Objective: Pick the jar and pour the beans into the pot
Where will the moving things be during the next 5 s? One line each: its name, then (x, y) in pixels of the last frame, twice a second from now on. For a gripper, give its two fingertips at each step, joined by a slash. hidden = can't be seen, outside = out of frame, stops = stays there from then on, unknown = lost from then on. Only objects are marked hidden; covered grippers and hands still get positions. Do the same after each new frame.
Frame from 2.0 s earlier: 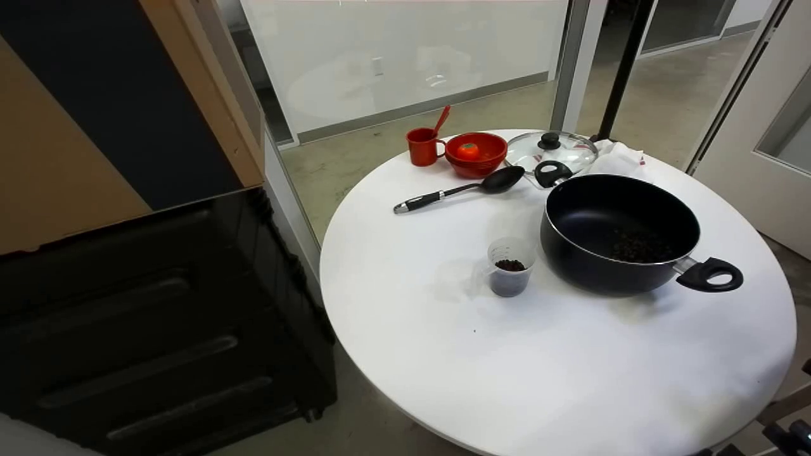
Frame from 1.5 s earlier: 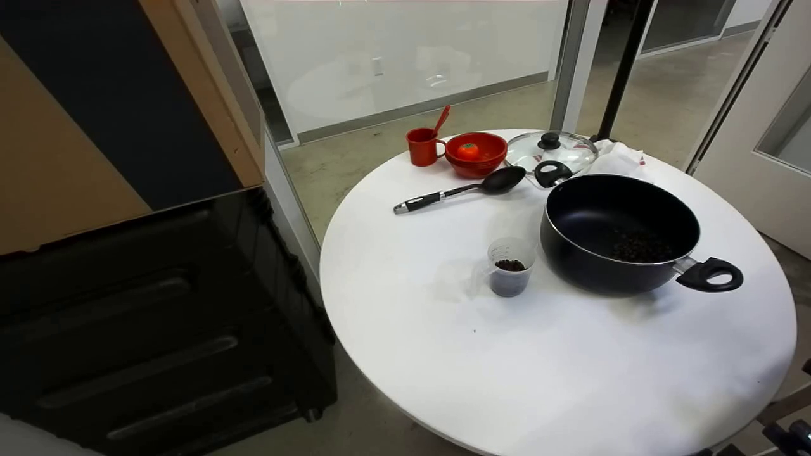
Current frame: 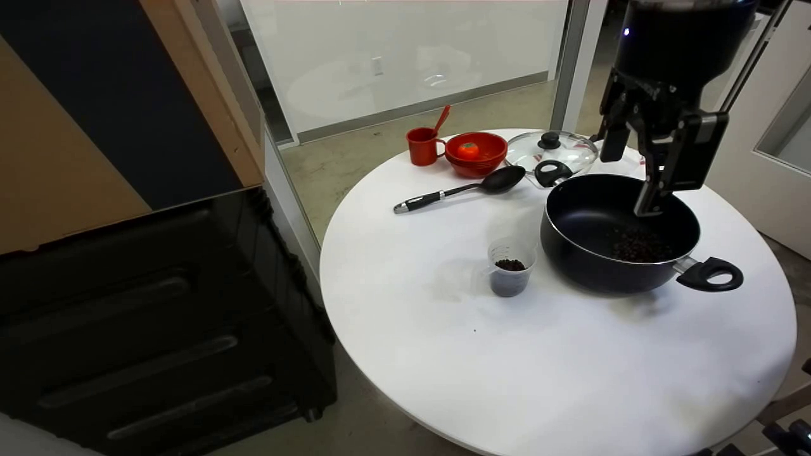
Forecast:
gripper: (610, 161)/(643, 210) (610, 168)/(647, 216) (584, 214)/(645, 254) (545, 212)/(599, 242) (489, 232)/(533, 265) (462, 228)/(499, 260) (475, 229)/(510, 259) (482, 240)/(516, 270) (485, 249)/(519, 278) (487, 262)/(511, 283) (495, 268)/(505, 276)

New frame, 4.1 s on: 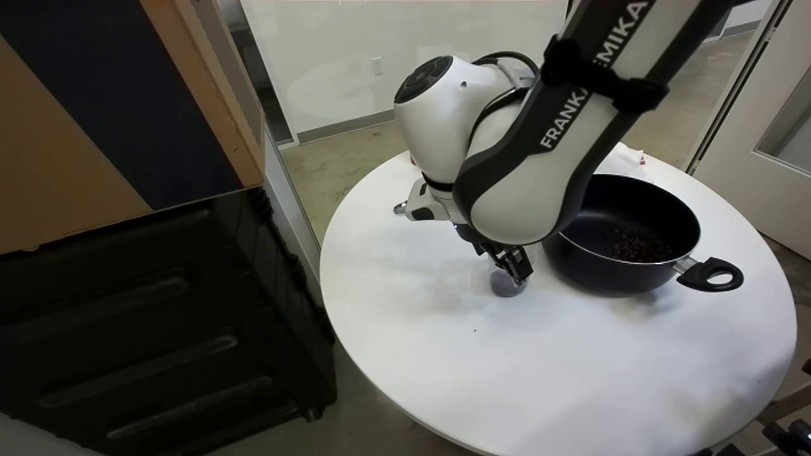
clear plastic measuring cup: (509, 267) (517, 270) (525, 269) (531, 199) (560, 162) (597, 158) (611, 157) (633, 150) (646, 153) (656, 158) (652, 165)
gripper: (484, 252)/(518, 281) (489, 265)/(508, 281) (497, 265)/(507, 274) (498, 188)/(506, 195) (524, 134)/(535, 138) (585, 130)/(600, 129) (593, 123)/(611, 123) (633, 110)/(655, 113) (678, 97)/(702, 101) (671, 106)/(696, 110) (654, 135)/(677, 138)

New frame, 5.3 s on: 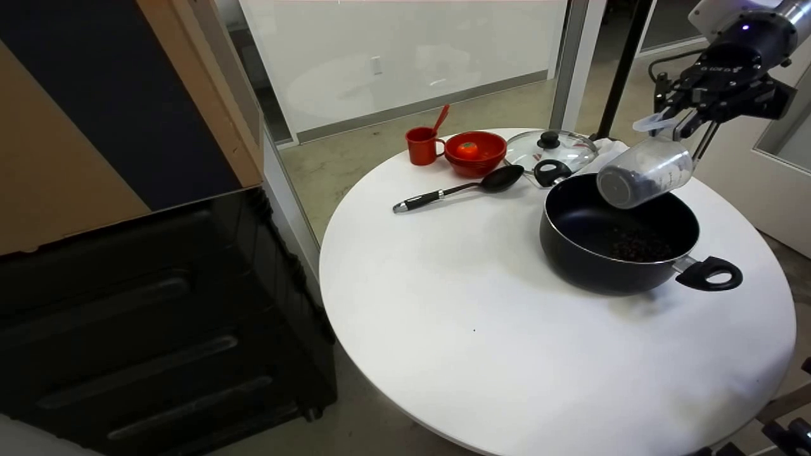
clear plastic measuring cup: (645, 170) (633, 151) (620, 131) (614, 109) (609, 90) (604, 93) (597, 111) (580, 136) (558, 172) (543, 203) (532, 232)
gripper: (652, 131)/(672, 135) (648, 112)/(666, 116) (636, 96)/(653, 100) (634, 75)/(651, 79) (632, 57)/(648, 60) (629, 61)/(644, 62) (617, 80)/(633, 79) (586, 96)/(604, 96) (551, 133)/(569, 134) (517, 191)/(536, 192) (515, 223)/(534, 222)

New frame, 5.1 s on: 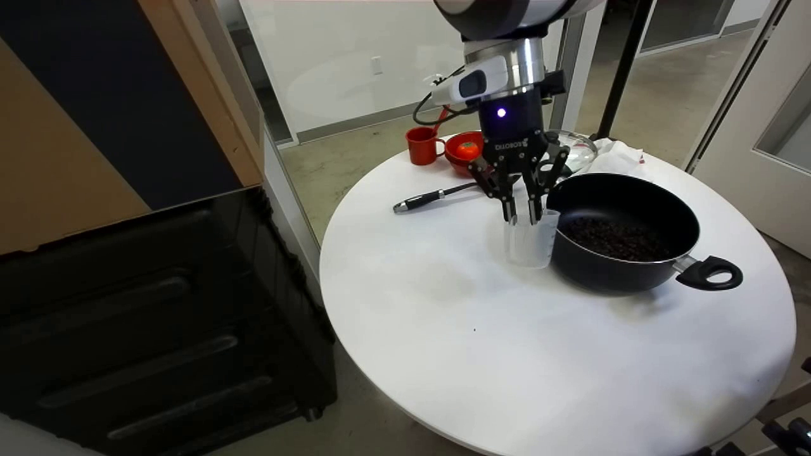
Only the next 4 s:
clear plastic measuring cup: (531, 236) (505, 231) (480, 212) (486, 218) (494, 237) (497, 245) stops
gripper: (516, 224)/(534, 224) (499, 225)/(515, 224) (473, 212)/(488, 211) (489, 219)/(503, 217) (499, 249)/(513, 247) (499, 259)/(526, 256) (497, 277)/(551, 275) (480, 221)/(543, 231) (481, 108)/(532, 129)

